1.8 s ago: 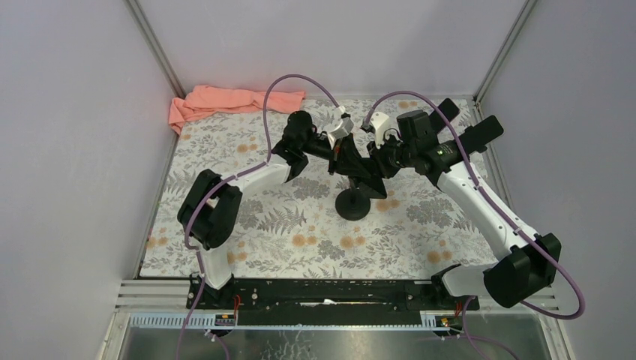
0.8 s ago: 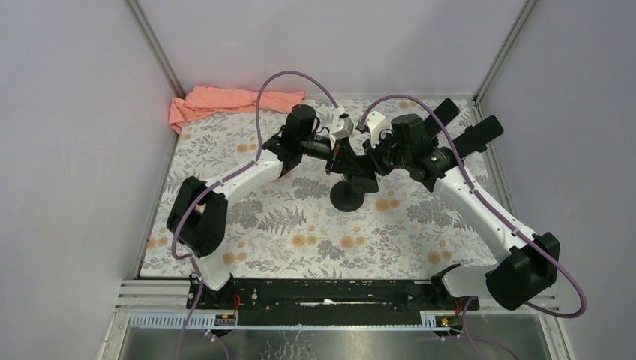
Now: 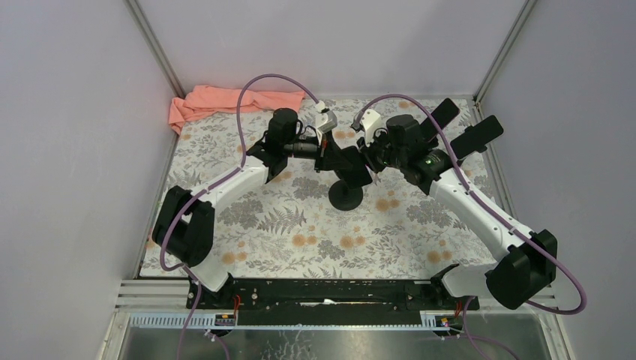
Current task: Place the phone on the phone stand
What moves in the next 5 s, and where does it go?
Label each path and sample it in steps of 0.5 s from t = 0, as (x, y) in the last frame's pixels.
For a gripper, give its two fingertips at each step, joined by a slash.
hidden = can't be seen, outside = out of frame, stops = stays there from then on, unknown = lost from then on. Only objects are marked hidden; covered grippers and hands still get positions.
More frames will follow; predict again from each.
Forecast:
right gripper: (362, 168)/(357, 158) (362, 166)/(357, 156) (362, 164)/(357, 154) (362, 162)/(357, 152) (362, 161)/(357, 151) (363, 160)/(358, 150) (364, 159)/(359, 149) (367, 160)/(361, 149) (374, 162)/(368, 150) (377, 165)/(371, 152) (374, 169)/(368, 156)

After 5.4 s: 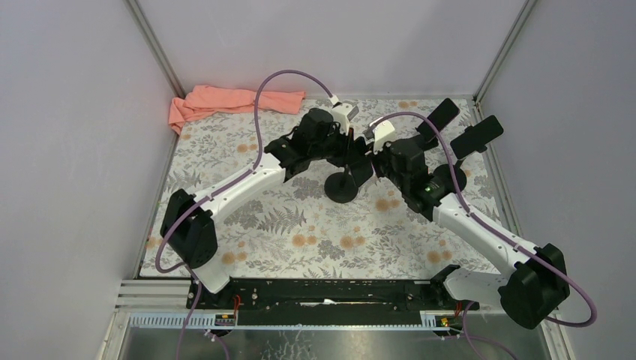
black phone: (360, 162) (347, 167) (331, 172) (322, 177) (307, 181) (292, 203) (295, 203) (304, 207) (306, 213) (314, 206) (327, 202)
black round-base phone stand: (343, 175) (342, 174) (340, 172) (339, 173) (338, 173) (338, 173) (336, 179) (331, 204) (334, 211) stops
left gripper: (356, 161)/(359, 153) (343, 166)/(346, 158) (327, 171)/(330, 164) (318, 176)/(320, 169) (303, 184)/(304, 176) (289, 206)/(290, 198) (292, 206)/(293, 199) (302, 209)/(304, 202) (304, 215)/(306, 208) (310, 208)/(312, 202) (322, 202)/(325, 196)
right gripper: (372, 172)/(367, 159) (376, 175)/(368, 160) (383, 179)/(370, 159) (384, 179)/(369, 160) (374, 188)/(356, 174) (353, 166)/(344, 150) (344, 166)/(339, 157) (338, 185)/(334, 178) (342, 201)/(336, 193) (351, 209)/(343, 196) (361, 207)/(361, 186)

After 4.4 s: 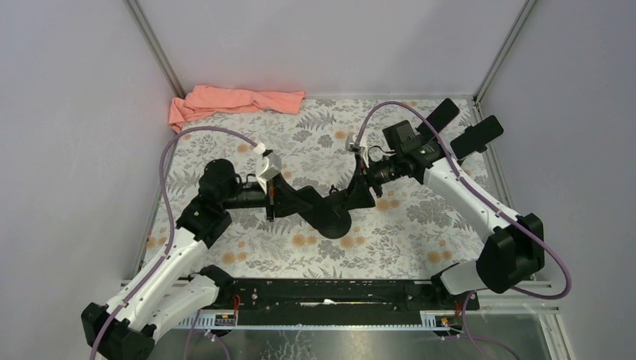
black phone: (313, 207) (326, 203) (335, 200) (319, 210) (303, 220) (304, 217) (306, 213) (311, 211) (327, 207) (346, 203) (349, 200)
left gripper: (309, 209)/(311, 203) (321, 203)/(324, 197) (329, 198)/(333, 193) (313, 210)/(316, 204) (298, 221)/(300, 215) (299, 218)/(300, 212) (301, 214)/(302, 208) (306, 212)/(308, 206) (323, 209)/(325, 203) (340, 204)/(343, 198) (344, 200)/(347, 194)
right gripper: (350, 209)/(341, 197) (360, 207)/(359, 187) (368, 205)/(373, 180) (358, 205)/(358, 187) (348, 205)/(343, 194) (347, 201)/(342, 192) (347, 199)/(342, 190) stops

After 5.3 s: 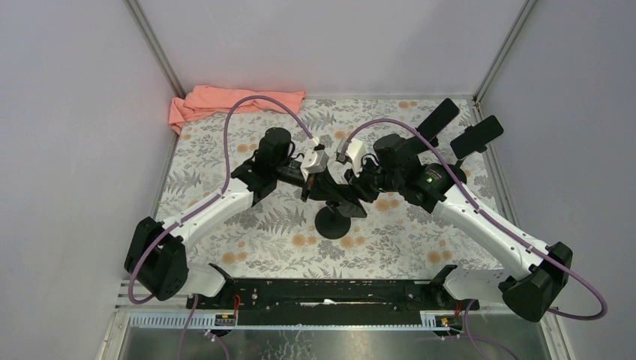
black phone: (345, 200) (339, 196) (333, 188) (327, 186) (321, 186) (314, 196) (300, 214) stops
black round-base phone stand: (334, 212) (332, 205) (328, 199) (325, 198) (322, 199) (322, 199) (322, 199) (324, 198) stops
left gripper: (340, 199)/(343, 193) (334, 195)/(337, 189) (328, 188)/(330, 182) (322, 187)/(324, 181) (316, 188)/(318, 182) (309, 197)/(311, 191) (295, 215)/(297, 209) stops
right gripper: (348, 196)/(343, 188) (347, 192)/(341, 182) (344, 184)/(338, 174) (350, 181)/(342, 168) (357, 178)/(348, 162) (359, 200)/(343, 190) (343, 199)/(333, 187) (335, 187)/(329, 177) (337, 182)/(332, 174) stops

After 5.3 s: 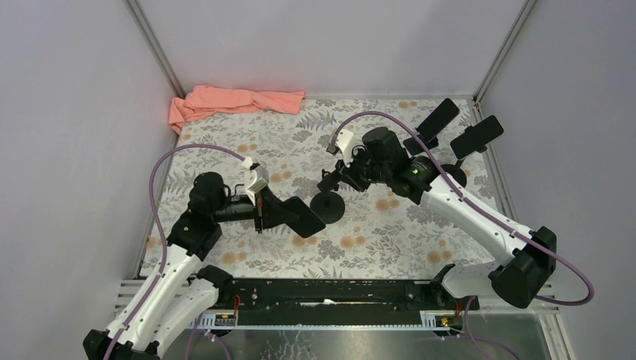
black phone: (302, 217) (309, 208) (329, 196) (337, 187) (337, 184) (334, 183) (331, 180) (327, 177) (324, 173) (322, 169) (321, 165)
black round-base phone stand: (327, 197) (327, 197) (327, 197) (327, 197) (327, 197) (326, 196) (324, 194) (321, 191) (319, 189) (317, 185) (317, 183)
left gripper: (297, 219)/(299, 213) (303, 210)/(305, 204) (323, 197)/(326, 191) (331, 188)/(334, 182) (331, 185)/(334, 179) (328, 184)/(331, 178) (325, 181)/(328, 175) (321, 178)/(323, 171) (318, 175)/(319, 168) (316, 171)/(316, 164) (314, 167)/(314, 160)
right gripper: (339, 181)/(334, 173) (339, 181)/(334, 173) (339, 181)/(334, 173) (341, 182)/(335, 173) (341, 182)/(335, 172) (340, 181)/(334, 171) (338, 178)/(332, 169) (335, 175)/(330, 166) (333, 172)/(328, 163) (331, 168)/(326, 159) (330, 164)/(325, 155)

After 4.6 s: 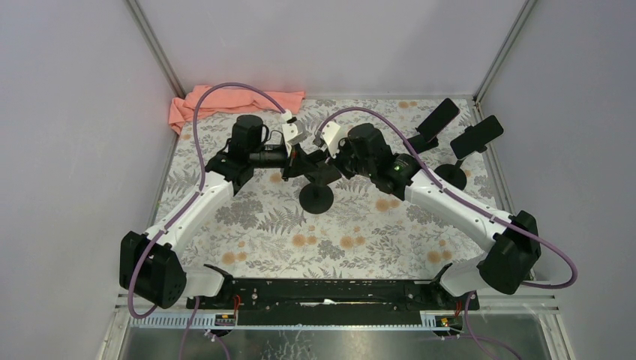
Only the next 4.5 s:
black phone: (322, 168) (321, 165) (320, 163) (315, 160) stops
left gripper: (316, 170)/(316, 163) (314, 167)/(314, 160) (313, 165)/(313, 158) (309, 163)/(309, 155) stops
right gripper: (331, 167)/(326, 158) (330, 164)/(325, 155) (329, 162)/(324, 153) (327, 160)/(322, 151) (327, 159)/(322, 150) (327, 158)/(322, 149) (327, 158)/(322, 149) (328, 159)/(323, 149) (331, 159)/(325, 148) (349, 161)/(338, 148)

